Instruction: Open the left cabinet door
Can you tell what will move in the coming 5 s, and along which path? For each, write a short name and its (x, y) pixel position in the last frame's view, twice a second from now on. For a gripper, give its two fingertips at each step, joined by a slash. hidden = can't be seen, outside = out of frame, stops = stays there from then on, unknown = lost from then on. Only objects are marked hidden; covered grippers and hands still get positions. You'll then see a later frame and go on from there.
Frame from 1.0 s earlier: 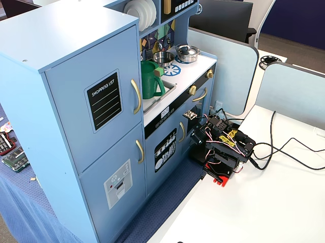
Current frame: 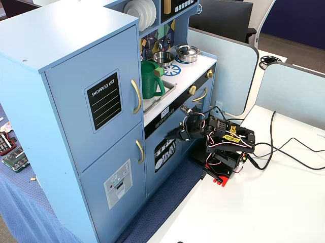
blue cabinet door with shopping list sticker: (102, 99) (102, 99) (102, 99) (103, 100) (107, 103) (111, 105) (113, 107) (117, 115) (120, 123) stops
black robot gripper: (167, 135)/(165, 138) (156, 112)/(154, 121) (147, 96)/(145, 107) (142, 96)/(139, 107) (152, 91)/(150, 100) (162, 87)/(161, 93) (151, 94)/(149, 101) (156, 112)/(155, 118) (165, 123)/(164, 128) (170, 124)/(169, 128) (180, 139)/(179, 141)

